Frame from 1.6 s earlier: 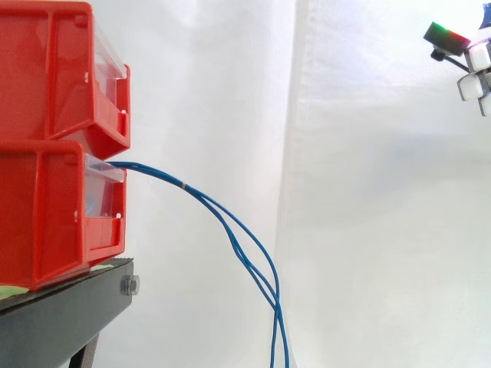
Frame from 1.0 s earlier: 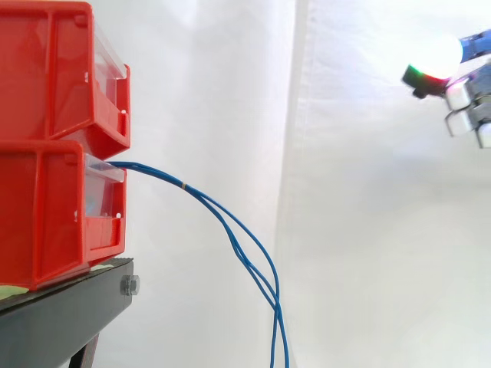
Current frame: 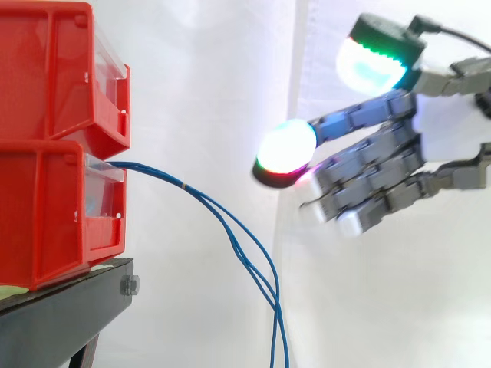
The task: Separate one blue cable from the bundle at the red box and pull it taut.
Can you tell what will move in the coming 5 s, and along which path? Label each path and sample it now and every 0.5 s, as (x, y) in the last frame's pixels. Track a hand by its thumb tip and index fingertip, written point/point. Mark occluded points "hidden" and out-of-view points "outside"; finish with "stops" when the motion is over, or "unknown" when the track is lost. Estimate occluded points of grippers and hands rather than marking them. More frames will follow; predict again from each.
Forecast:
blue cable: (229, 232) (229, 232) (229, 232) (229, 232) (229, 232) (230, 231) (232, 230) (240, 224) (247, 216) stops
blue cable: (241, 224) (241, 224) (240, 225) (240, 225) (241, 224) (242, 224) (243, 223) (252, 217) (260, 210) (259, 212) (254, 215)
blue cable: (232, 233) (232, 233) (231, 233) (231, 233) (232, 233) (233, 233) (235, 232) (244, 226) (253, 220) stops
five-fingered robot hand: (357, 73)/(272, 146) (287, 148)/(212, 217) (235, 192)/(172, 257) (219, 194)/(167, 255) (219, 179)/(176, 239) (216, 166)/(179, 220) (213, 161)/(177, 209) (211, 162)/(180, 198) (210, 156)/(186, 191) (212, 160)/(189, 189) (214, 170)/(191, 188)

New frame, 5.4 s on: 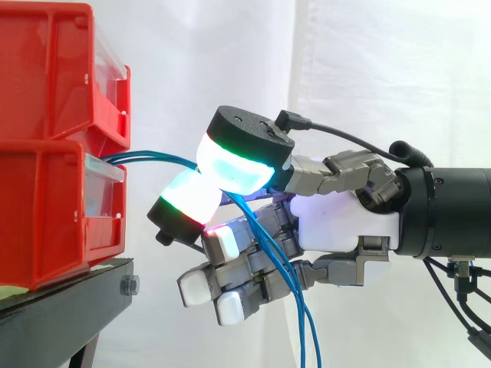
blue cable: (249, 215) (255, 210) (257, 208) (258, 208) (257, 210) (255, 214) (252, 218) (257, 212) (260, 211) stops
blue cable: (253, 215) (262, 212) (267, 210) (267, 210) (266, 211) (266, 215) (265, 218) (267, 214) stops
blue cable: (250, 215) (259, 213) (265, 212) (266, 212) (264, 213) (263, 216) (263, 219) (265, 215) stops
five-fingered robot hand: (217, 172)/(194, 186) (224, 169)/(199, 186) (218, 156)/(200, 185) (213, 151)/(203, 185) (218, 165)/(206, 185) (227, 179)/(208, 186) (236, 193)/(209, 187) (230, 176)/(210, 187) (218, 160)/(210, 187) (212, 153)/(210, 187) (219, 157)/(210, 186)

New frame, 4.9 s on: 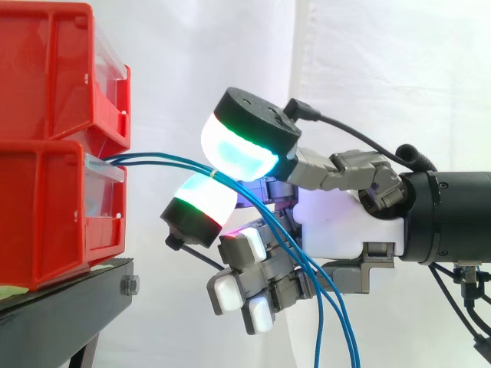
blue cable: (262, 212) (262, 210) (259, 213) (256, 217) (253, 220) (256, 218) (259, 215) (259, 215) (256, 215) (253, 216) (257, 219)
blue cable: (269, 213) (269, 211) (264, 215) (260, 219) (256, 223) (261, 221) (265, 218) (265, 218) (263, 219) (259, 220) (264, 222)
blue cable: (267, 215) (265, 214) (262, 217) (258, 221) (255, 224) (259, 222) (263, 220) (263, 220) (261, 221) (257, 222) (261, 223)
five-fingered robot hand: (220, 156)/(209, 186) (215, 159)/(210, 186) (217, 165)/(209, 188) (219, 170)/(208, 190) (222, 176)/(206, 192) (212, 170)/(209, 194) (205, 158)/(211, 195) (212, 154)/(209, 193) (213, 168)/(206, 192) (209, 170)/(204, 195) (208, 169)/(209, 198)

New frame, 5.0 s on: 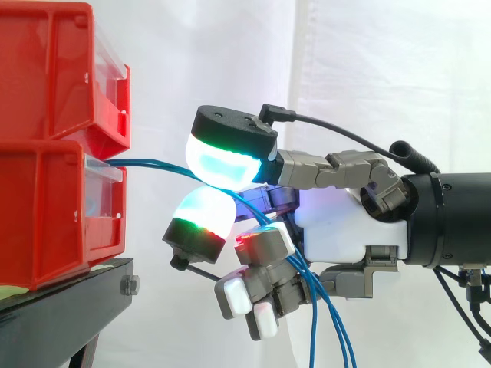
blue cable: (257, 219) (255, 219) (264, 211) (267, 210) (267, 210) (266, 209) (272, 206) (286, 199) (284, 198) (279, 198) (273, 199)
blue cable: (264, 222) (262, 222) (275, 211) (274, 212) (275, 212) (275, 212) (277, 211) (280, 208) (282, 208) stops
blue cable: (261, 223) (260, 222) (272, 213) (272, 214) (273, 214) (274, 214) (275, 213) (278, 210) (280, 209) stops
five-fingered robot hand: (208, 169)/(209, 198) (212, 177)/(209, 201) (215, 165)/(215, 190) (220, 167)/(217, 189) (217, 164)/(216, 189) (214, 161)/(216, 189) (214, 157)/(217, 187) (217, 151)/(219, 183) (217, 141)/(217, 181) (215, 131)/(215, 181) (213, 120)/(212, 180)

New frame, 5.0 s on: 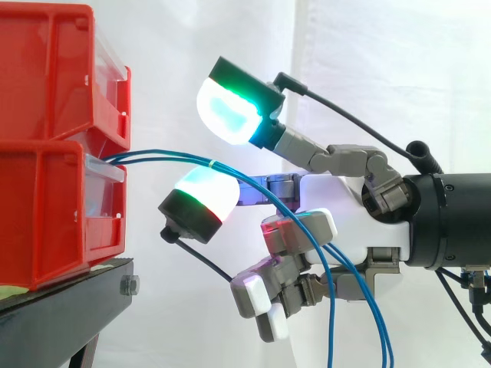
blue cable: (273, 199) (265, 203) (262, 206) (258, 210) (258, 212) (265, 212) (270, 213) (267, 211) (267, 211) (269, 213) (249, 218)
blue cable: (285, 209) (281, 209) (279, 211) (277, 213) (277, 216) (280, 219) (281, 216) (282, 214) (281, 216) stops
blue cable: (282, 209) (279, 211) (277, 213) (275, 215) (275, 217) (278, 220) (280, 217) stops
five-fingered robot hand: (213, 120)/(212, 180) (220, 158)/(215, 183) (215, 161)/(214, 189) (209, 165)/(214, 195) (205, 166)/(213, 198) (204, 164)/(213, 196) (207, 164)/(214, 195) (218, 164)/(216, 192) (215, 164)/(215, 193) (209, 165)/(214, 195) (218, 177)/(213, 191)

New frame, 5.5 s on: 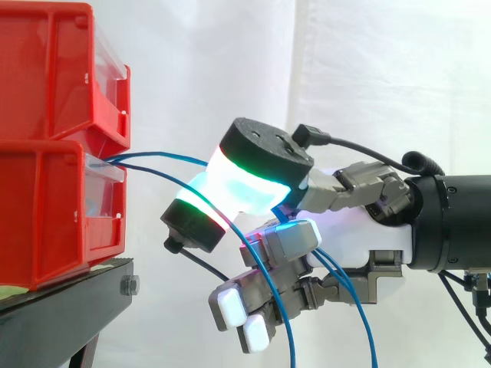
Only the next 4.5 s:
blue cable: (230, 223) (227, 225) (227, 228) (231, 225) (228, 227) (229, 228) (228, 229) (227, 229) (225, 231) (222, 234)
blue cable: (277, 211) (267, 216) (262, 220) (262, 219) (261, 220) (260, 223) (261, 222) stops
blue cable: (275, 212) (265, 218) (259, 222) (259, 221) (259, 221) (259, 225) (259, 224) stops
five-fingered robot hand: (226, 189)/(211, 188) (214, 134)/(202, 190) (206, 163)/(197, 192) (217, 192)/(199, 194) (209, 157)/(197, 195) (208, 171)/(199, 196) (207, 168)/(200, 196) (206, 165)/(201, 196) (206, 169)/(202, 198) (209, 170)/(203, 197)

